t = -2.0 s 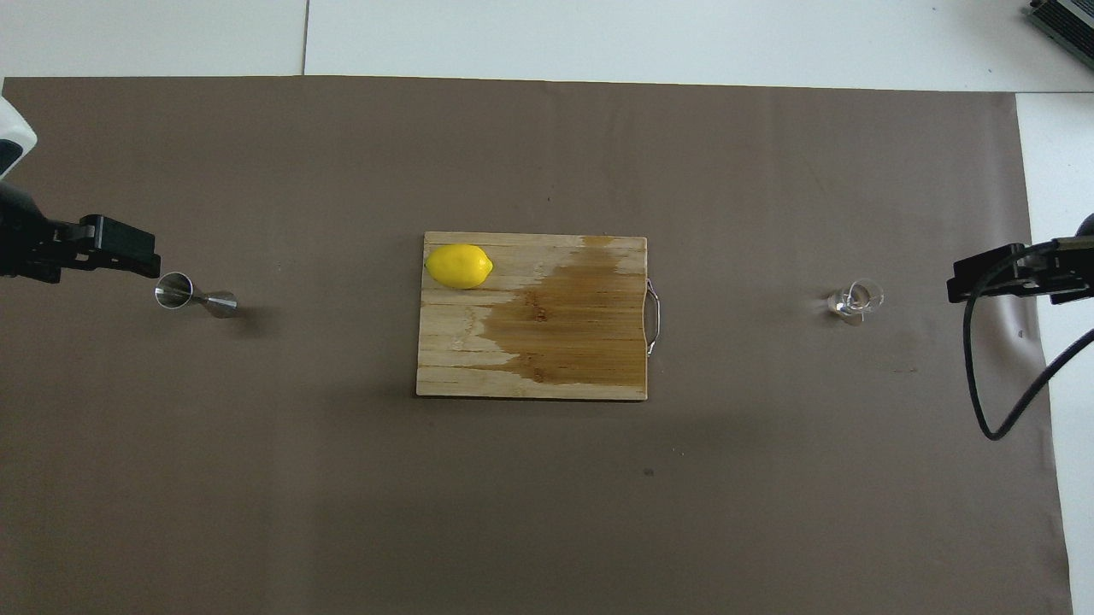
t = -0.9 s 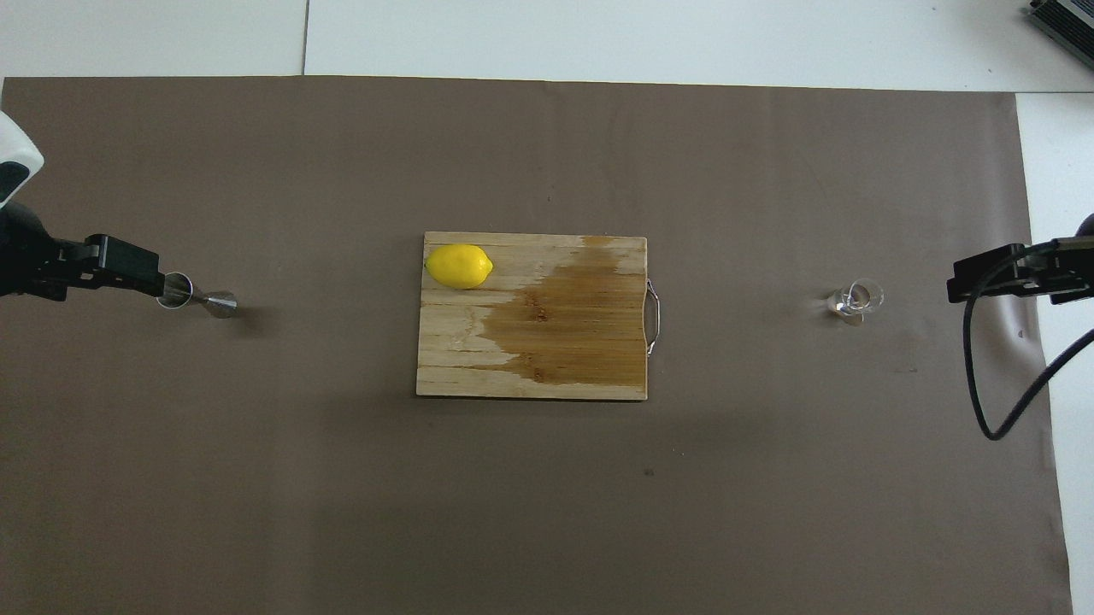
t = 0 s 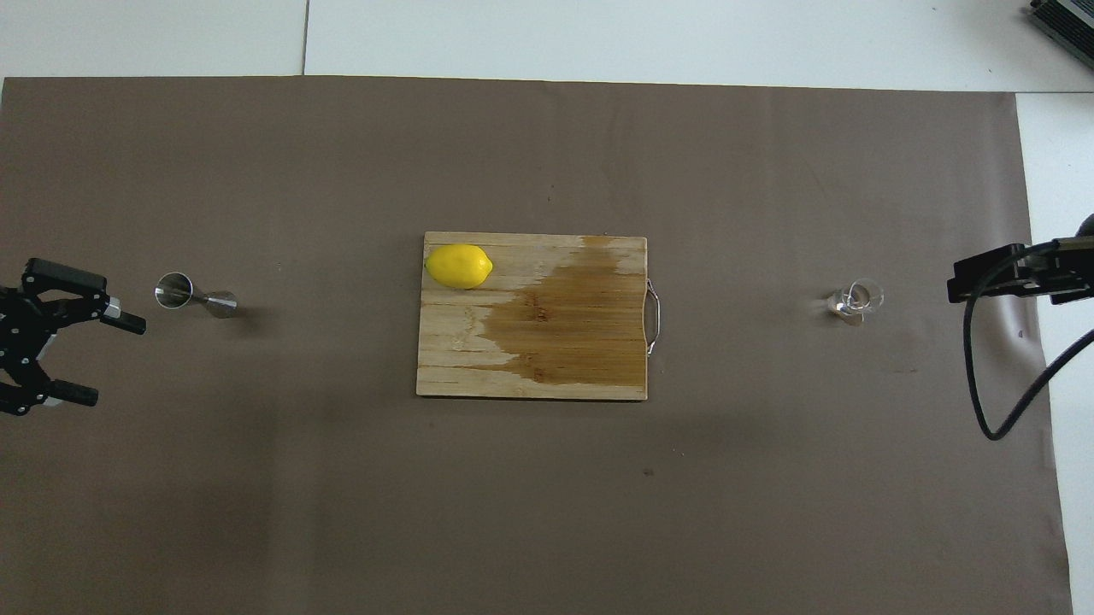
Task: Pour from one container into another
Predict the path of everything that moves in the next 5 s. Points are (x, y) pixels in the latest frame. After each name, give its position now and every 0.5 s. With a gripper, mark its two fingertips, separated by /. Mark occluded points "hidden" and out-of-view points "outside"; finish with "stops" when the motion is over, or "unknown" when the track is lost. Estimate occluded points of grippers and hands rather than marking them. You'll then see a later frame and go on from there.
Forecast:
robot's left gripper: (139, 332)/(93, 397) (120, 296)/(90, 379) (112, 259)/(96, 340) (98, 239)/(91, 319) (121, 239)/(118, 312) (142, 253)/(138, 321) (158, 257)/(155, 324) (168, 256)/(168, 321) (174, 252)/(177, 317) (179, 253)/(182, 317) (182, 256)/(185, 319)

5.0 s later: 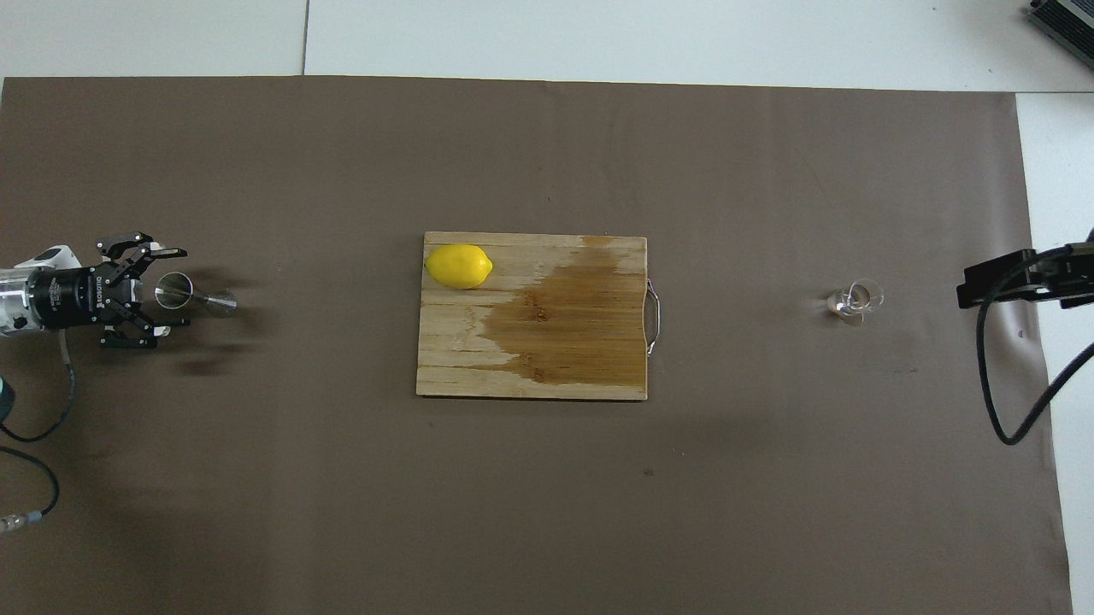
robot's left gripper: (182, 256)/(185, 319) (184, 257)/(187, 321) (186, 257)/(188, 321) (182, 258)/(184, 322) (180, 259)/(182, 323) (183, 262)/(185, 319) (186, 265)/(188, 312) (187, 267)/(190, 308) (190, 270)/(192, 304) stops

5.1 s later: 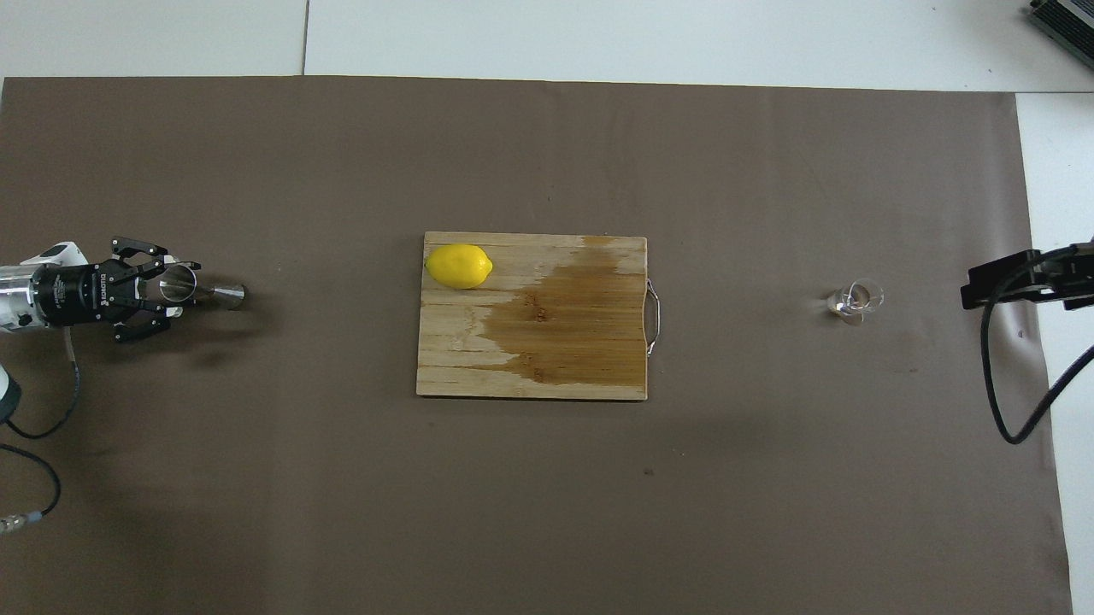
steel jigger: (198, 287) (193, 277) (210, 258) (288, 236) (377, 234) (439, 255) (477, 264) (504, 263) (520, 270) (526, 276) (533, 291)
robot's left gripper: (196, 268)/(197, 300) (189, 258)/(190, 291) (211, 238)/(209, 274) (295, 215)/(291, 252) (392, 214)/(389, 250) (452, 236)/(448, 271) (498, 248)/(496, 282) (513, 244)/(515, 276) (529, 254)/(531, 287) (542, 273)/(544, 304) (541, 276)/(543, 306)

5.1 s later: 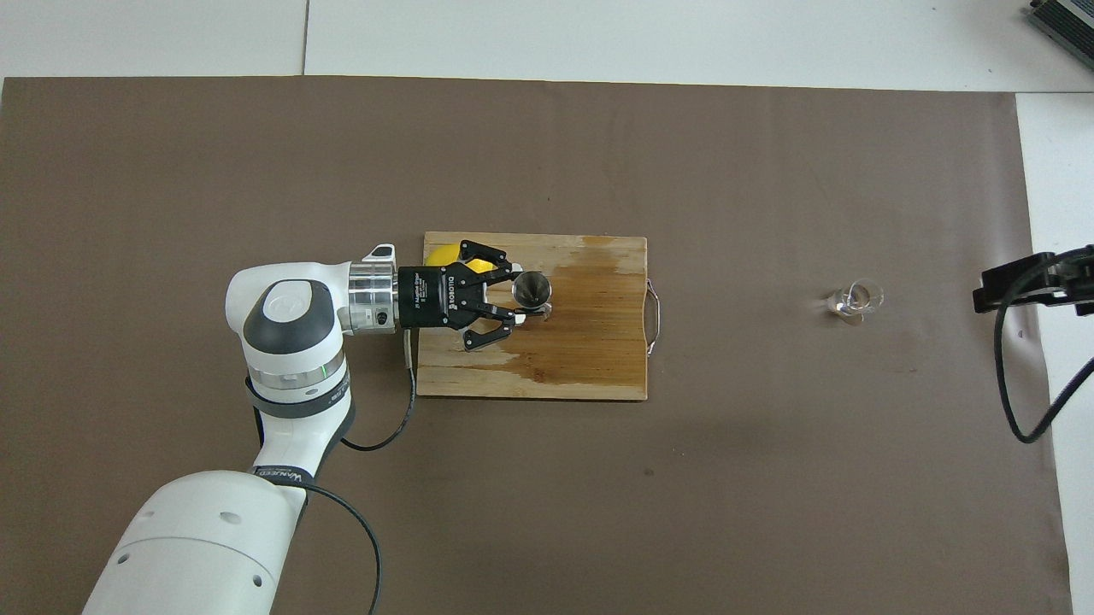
robot's left gripper: (541, 276)/(544, 306) (545, 278)/(548, 308) (547, 281)/(550, 310) (548, 281)/(551, 311) (543, 273)/(548, 320) (536, 265)/(543, 328) (538, 266)/(544, 329) (538, 268)/(541, 333) (522, 261)/(521, 329) (383, 212)/(373, 286) (292, 203)/(267, 274)

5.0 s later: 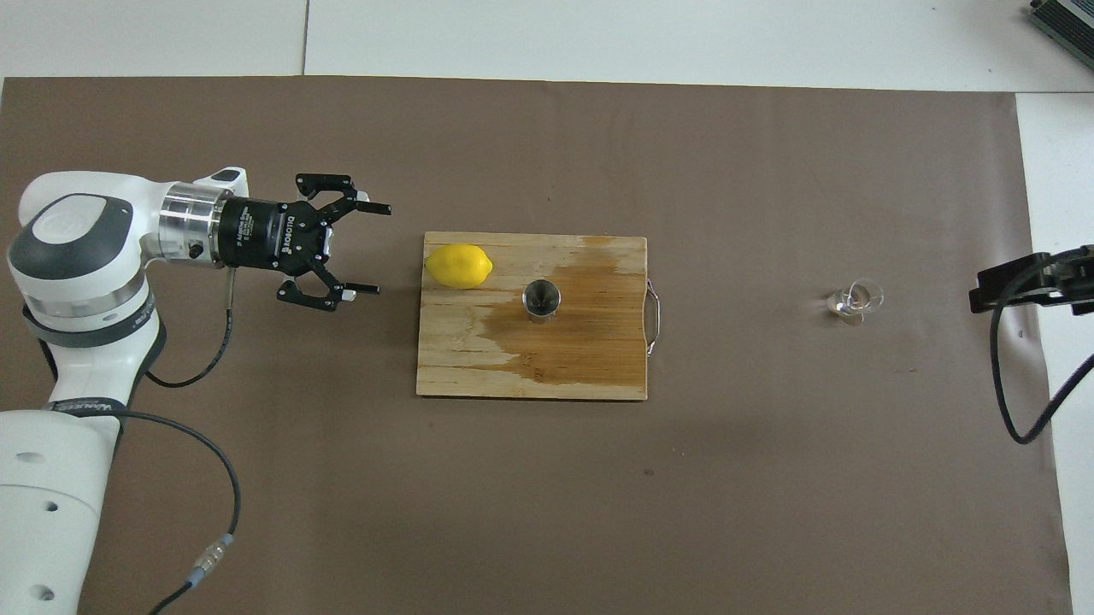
robot's left gripper: (294, 202)/(270, 274) (239, 221)/(191, 271) (202, 224)/(134, 246) (151, 222)/(69, 232) (87, 254)/outside (85, 302)/outside (90, 342)/outside (97, 343)/outside (88, 288)/outside stops
robot's right gripper: (1070, 302)/(975, 301) (1070, 302)/(975, 301) (1070, 302)/(975, 301) (1070, 302)/(975, 301) (1070, 302)/(975, 301) (1071, 299)/(977, 304) (1087, 283)/(1010, 303) (1047, 254)/(1007, 289) (999, 241)/(985, 289) (959, 252)/(957, 307) (909, 263)/(912, 320)

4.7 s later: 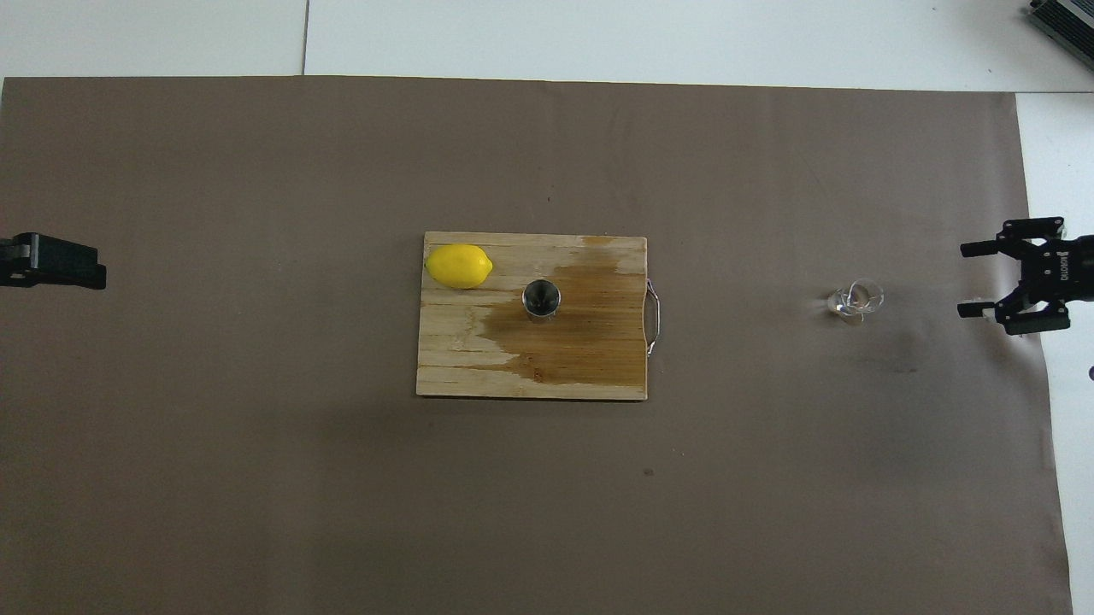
small clear glass: (855, 301) (855, 301) (855, 301) (855, 301) (855, 301) (855, 301) (855, 301) (855, 301) (857, 299) (862, 290) (870, 261)
robot's left gripper: (94, 279)/outside (59, 281)/outside (92, 293)/outside stops
robot's right gripper: (935, 254)/(937, 311) (892, 269)/(896, 325) (874, 273)/(881, 330) (857, 267)/(865, 324) (856, 268)/(864, 324) (855, 268)/(864, 324) (845, 271)/(854, 325) (845, 271)/(853, 322) (841, 280)/(847, 314) (842, 280)/(847, 309) (856, 244)/(857, 275)

